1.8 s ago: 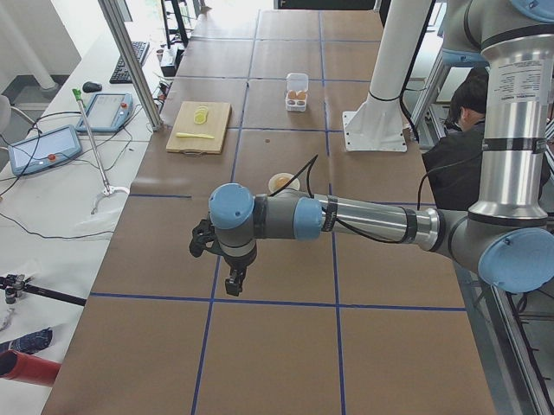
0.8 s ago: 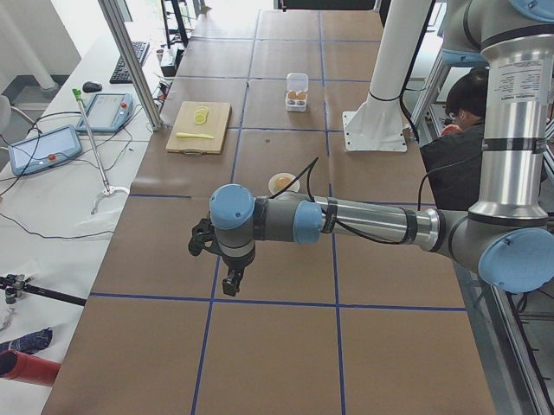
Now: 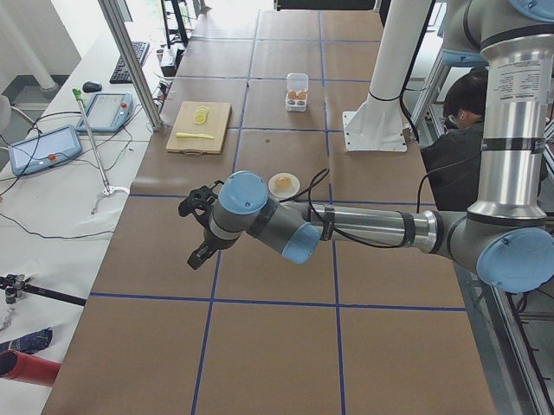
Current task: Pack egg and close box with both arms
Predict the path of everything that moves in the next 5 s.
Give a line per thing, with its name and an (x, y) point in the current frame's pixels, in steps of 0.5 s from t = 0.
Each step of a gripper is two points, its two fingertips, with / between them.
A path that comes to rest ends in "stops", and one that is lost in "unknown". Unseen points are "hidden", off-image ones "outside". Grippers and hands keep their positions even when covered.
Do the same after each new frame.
robot's left gripper: (198, 264)/(222, 242) (195, 253)/(220, 233) (219, 228)/(239, 207) (244, 209)/(254, 187) (266, 197)/(268, 180) (274, 188)/(273, 175) (278, 188)/(276, 175) (283, 189)/(282, 177) (284, 191)/(283, 179) stops

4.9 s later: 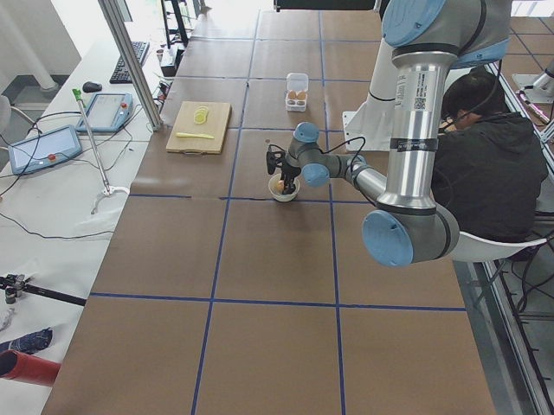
brown egg: (282, 185) (282, 182) (282, 177) (279, 149) (277, 122) (278, 103) (285, 99) (293, 96) stops
robot's left gripper: (284, 194)/(282, 182) (283, 192)/(281, 183) (281, 185)/(282, 175) (271, 159)/(275, 151) (266, 116)/(274, 109) (278, 101)/(287, 97) (288, 95)/(297, 93) (295, 93)/(303, 91) (297, 91)/(305, 89) (296, 92)/(305, 90) (296, 96)/(304, 94)

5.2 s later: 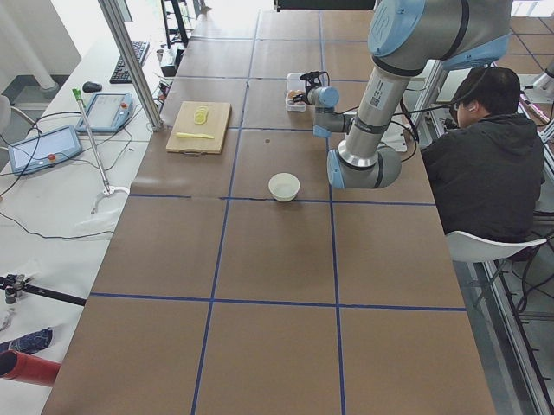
robot's left gripper: (296, 97)/(304, 95) (296, 97)/(304, 95) (293, 97)/(307, 92) (289, 96)/(305, 91) (276, 99)/(293, 93) (250, 118)/(267, 110) (215, 154)/(233, 143) (195, 239)/(214, 222) (224, 305)/(235, 275) (237, 310)/(247, 277) (235, 306)/(245, 275)
robot's right gripper: (279, 13)/(277, 7) (279, 13)/(277, 7) (279, 13)/(277, 7) (279, 13)/(277, 7) (279, 13)/(277, 7) (279, 13)/(277, 7) (279, 13)/(277, 6) (278, 13)/(276, 6) (275, 12)/(272, 5) (273, 13)/(271, 7) (272, 33)/(272, 33)

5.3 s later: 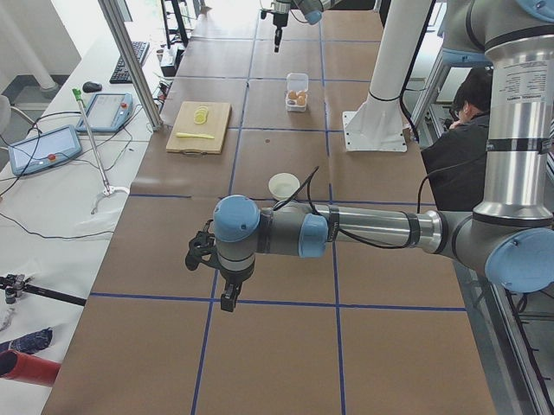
robot's left gripper: (232, 304)/(243, 272) (230, 302)/(241, 271) (229, 302)/(241, 271) (229, 302)/(241, 270) (228, 301)/(240, 270) (229, 302)/(241, 271) (233, 305)/(244, 274) (234, 308)/(245, 276) (236, 310)/(247, 278) (240, 312)/(249, 280) (240, 313)/(250, 280)
robot's right gripper: (276, 52)/(276, 52) (286, 77)/(286, 77) (289, 84)/(289, 84) (288, 83)/(288, 83) (279, 69)/(280, 66) (274, 42)/(274, 34) (282, 13)/(280, 4) (295, 10)/(296, 1) (292, 11)/(292, 3) stops

